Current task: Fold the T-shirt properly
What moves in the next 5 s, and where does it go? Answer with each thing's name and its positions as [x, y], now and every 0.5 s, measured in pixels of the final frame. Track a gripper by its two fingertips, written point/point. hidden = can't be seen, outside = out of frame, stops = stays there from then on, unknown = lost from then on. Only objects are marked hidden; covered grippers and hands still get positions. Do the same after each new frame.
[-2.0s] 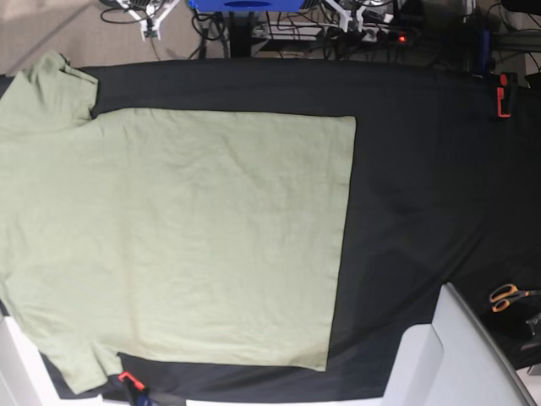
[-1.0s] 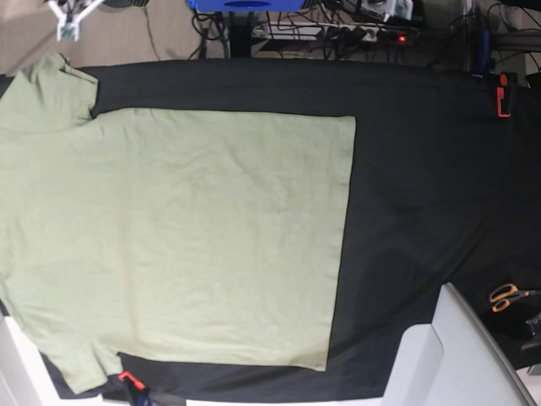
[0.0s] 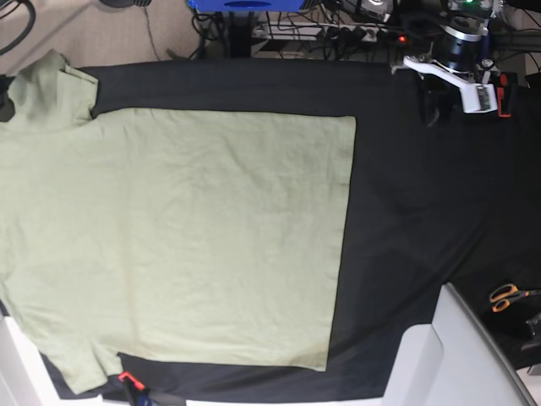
light green T-shirt: [162, 230] [162, 230] [162, 230] [162, 230] [162, 230] [162, 230] [162, 230] [162, 235] [162, 250] [162, 264] [164, 273]
robot's left gripper: [441, 121]/[428, 122] [444, 124]/[432, 125] [435, 122]/[422, 124] [376, 100]/[340, 107] [360, 125]/[326, 136] [330, 133]/[314, 138] [318, 135]/[317, 135] [316, 158]/[315, 158] [314, 204]/[313, 204] [312, 224]/[311, 225] [312, 250]/[311, 250]
robot's right gripper: [3, 122]/outside [9, 127]/outside [30, 118]/[23, 108] [32, 108]/[32, 108] [32, 108]/[32, 108] [32, 108]/[32, 108] [36, 108]/[36, 107] [22, 134]/[21, 134] [16, 181]/[15, 181] [19, 220]/[18, 220] [25, 246]/[25, 245]

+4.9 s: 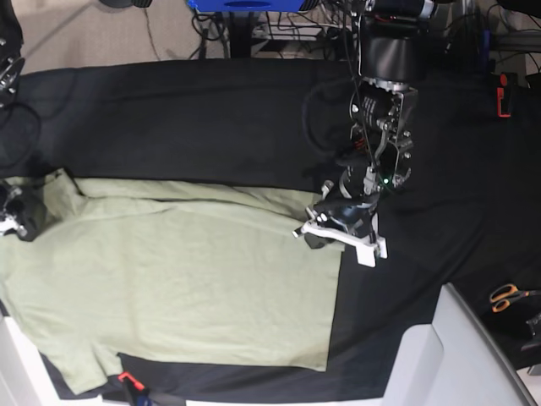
robot's left gripper: [312, 245]/[311, 245] [317, 254]/[316, 254] [317, 269]/[316, 270] [338, 270]/[324, 280] [401, 242]/[383, 254] [399, 175]/[383, 185] [395, 175]/[379, 185] [394, 174]/[378, 184] [364, 184]/[354, 199] [339, 203]/[331, 219] [328, 220]/[327, 221]
robot's right gripper: [29, 243]/[28, 242] [15, 260]/[15, 260] [15, 260]/[15, 259] [10, 276]/outside outside outside outside/[2, 200] [11, 206]/[11, 205] [10, 202]/[10, 201] stops

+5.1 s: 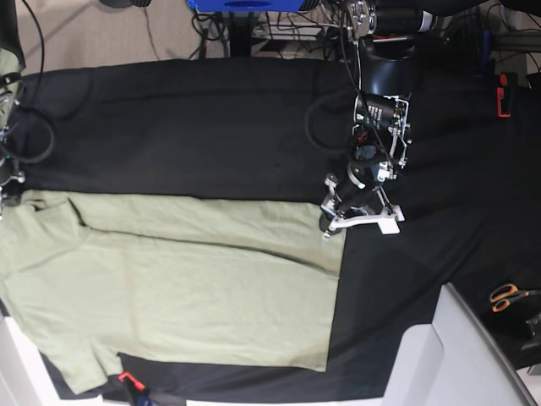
light green T-shirt: [167, 279] [172, 262] [183, 242] [192, 227] [210, 199] [217, 182] [218, 178] stops
robot's left gripper: [328, 219]/[328, 220] [342, 191]/[341, 192] [366, 166]/[365, 167] [380, 153]/[380, 154] [403, 113]/[402, 114] [417, 97]/[417, 98] [416, 93]/[415, 94] [465, 63]/[449, 97] [495, 106]/[475, 139] [385, 119]/[385, 119] [333, 84]/[333, 84]
robot's right gripper: [10, 201]/[10, 201] [7, 193]/[7, 193] [11, 171]/[11, 170] [19, 155]/[19, 154] [33, 124]/[32, 123] [43, 92]/[43, 91] [43, 92]/[43, 91] [35, 110]/[31, 84] [10, 137]/outside [38, 125]/[37, 125] [40, 123]/[39, 123]

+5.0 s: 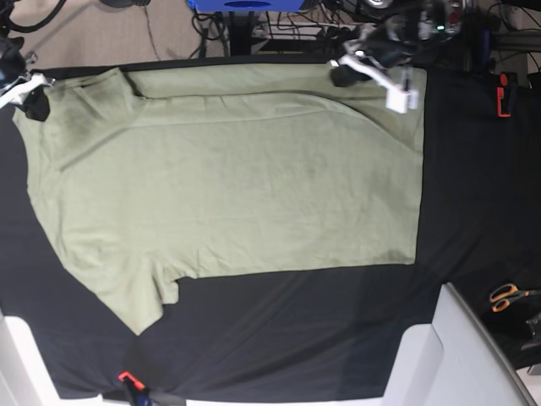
robot's left gripper: [333, 84]/[333, 84] [309, 103]/[309, 103] [298, 119]/[298, 119] [368, 90]/[368, 90] [400, 79]/[400, 79] [456, 136]/[456, 136] [471, 122]/[471, 122] [472, 116]/[472, 116] [469, 122]/[469, 122] [464, 131]/[464, 131] [458, 137]/[458, 137]
robot's right gripper: [40, 123]/[39, 123] [36, 125]/[35, 124] [32, 126]/[31, 126] [32, 130]/[31, 130] [32, 131]/[31, 131] [30, 199]/[30, 199] [54, 234]/[25, 224] [53, 231]/[53, 231] [42, 223]/[41, 223] [54, 205]/[53, 205] [63, 165]/[62, 166]

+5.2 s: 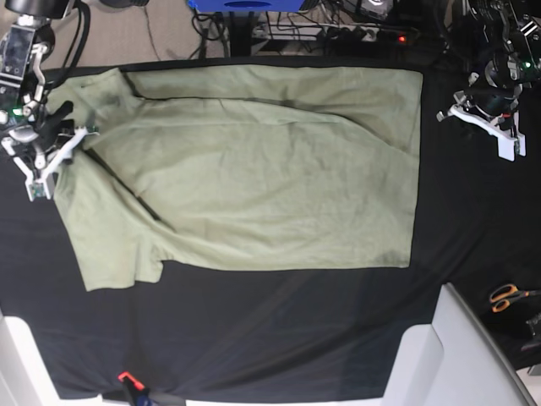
robot's left gripper: [456, 136]/[456, 136] [458, 136]/[457, 136] [458, 135]/[458, 135] [458, 136]/[458, 136] [456, 136]/[456, 136] [455, 138]/[455, 138] [463, 175]/[449, 181] [430, 197]/[407, 211] [403, 209]/[381, 224] [402, 199]/[402, 199] [408, 181]/[408, 181]
robot's right gripper: [70, 165]/[60, 166] [72, 252]/[43, 249] [82, 255]/[58, 246] [81, 249]/[60, 241] [76, 235]/[56, 227] [83, 227]/[64, 223] [75, 225]/[75, 225] stops

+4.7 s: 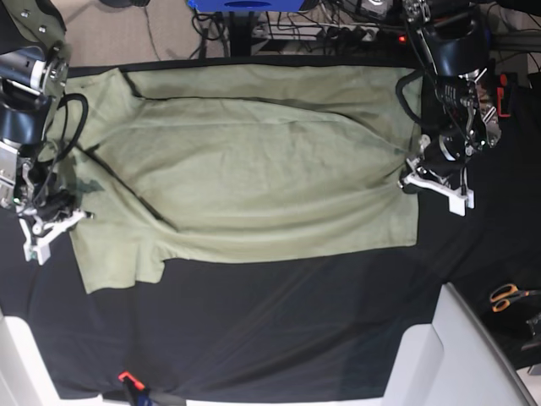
light green T-shirt: [221, 166] [221, 165] [221, 165] [221, 165] [221, 165] [221, 165] [221, 165] [229, 169] [234, 174] stops
robot's left gripper: [407, 187]/[407, 187] [408, 180]/[408, 181] [452, 183]/[425, 201] [436, 220]/[409, 239] [413, 234]/[385, 250] [402, 234]/[394, 239] [405, 238]/[404, 238] [419, 265]/[417, 265] [421, 273]/[420, 274] [424, 278]/[423, 279] [424, 272]/[422, 272]
robot's right gripper: [76, 225]/[75, 225] [76, 225]/[75, 225] [76, 225]/[75, 225] [76, 225]/[76, 225] [76, 225]/[76, 225] [76, 225]/[75, 225] [76, 227]/[75, 227] [70, 251]/[69, 250] [82, 285]/[82, 285] [87, 292]/[86, 292] [98, 301]/[97, 302]

